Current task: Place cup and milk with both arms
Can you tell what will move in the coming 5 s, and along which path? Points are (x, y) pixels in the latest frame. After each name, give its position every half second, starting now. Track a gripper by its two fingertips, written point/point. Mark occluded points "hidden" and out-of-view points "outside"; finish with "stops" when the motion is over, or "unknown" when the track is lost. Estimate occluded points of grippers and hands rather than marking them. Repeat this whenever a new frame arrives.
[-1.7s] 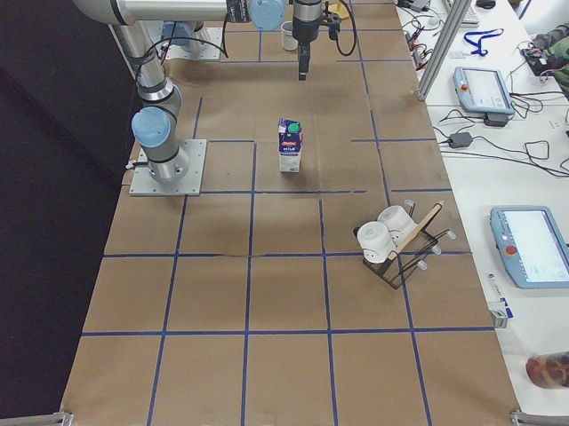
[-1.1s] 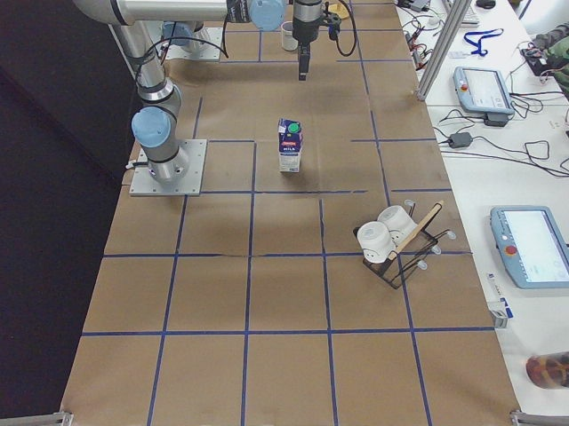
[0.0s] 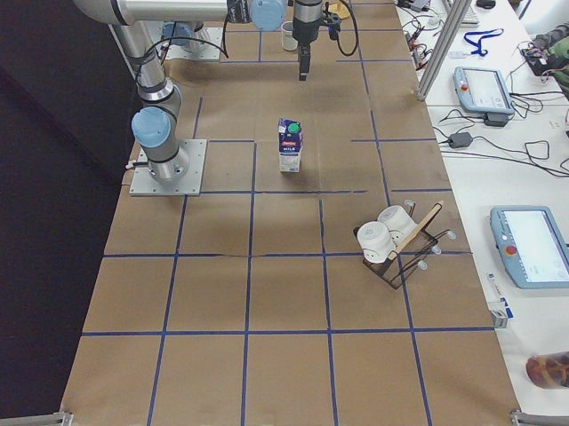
white mug: (290, 36) (290, 36) (290, 36) (290, 36) (290, 36) (290, 36) (293, 35) (299, 34) (317, 49) (335, 63) (348, 75)
robot's left gripper: outside/(290, 6) outside/(294, 4) (300, 4)/(299, 14) (296, 11)/(295, 21) (294, 16)/(293, 25) (292, 22)/(292, 27) (291, 25)/(291, 28) (299, 20)/(299, 20) (321, 28)/(321, 29) (344, 52)/(343, 53) (348, 64)/(348, 65)

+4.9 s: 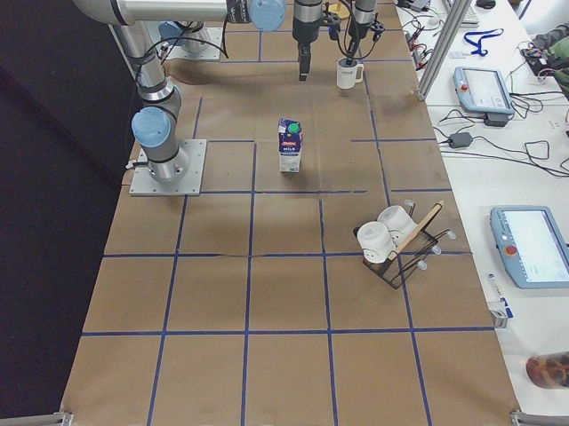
blue and white milk carton: (290, 146) (290, 146) (290, 146) (290, 146) (290, 146) (290, 146) (290, 146) (291, 146) (292, 146) (300, 140) (322, 122)
robot's left gripper: (348, 62)/(348, 63) (350, 67)/(349, 67) (350, 65)/(349, 69) (343, 29)/(338, 40) outside outside stops
robot's right gripper: (301, 63)/(302, 80) (302, 65)/(303, 82) (303, 72)/(306, 90) (298, 91)/(301, 110) (294, 104)/(297, 123) (290, 113)/(292, 132) (290, 121)/(290, 140) (292, 124)/(292, 143) (294, 131)/(294, 140) (301, 126)/(301, 134) (315, 116)/(316, 125)

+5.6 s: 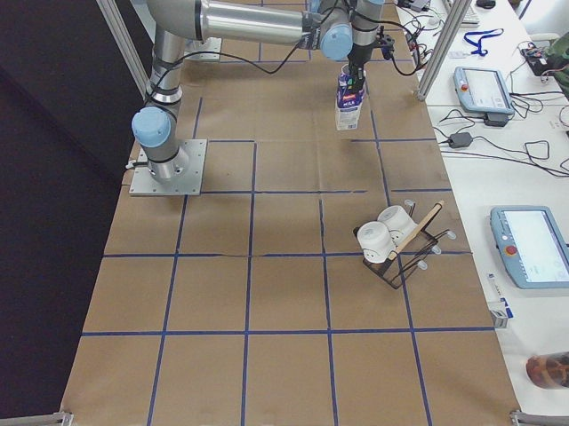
blue and white milk carton: (349, 99) (352, 92) (354, 85) stops
robot's right gripper: (352, 88)/(353, 95) (364, 70)/(365, 76) (359, 72)/(359, 78) (359, 71)/(359, 77) (359, 70)/(359, 78) (363, 58)/(364, 73) (354, 45)/(358, 59) (334, 46)/(338, 62) (308, 61)/(308, 79) (301, 62)/(299, 79) (301, 60)/(300, 77)

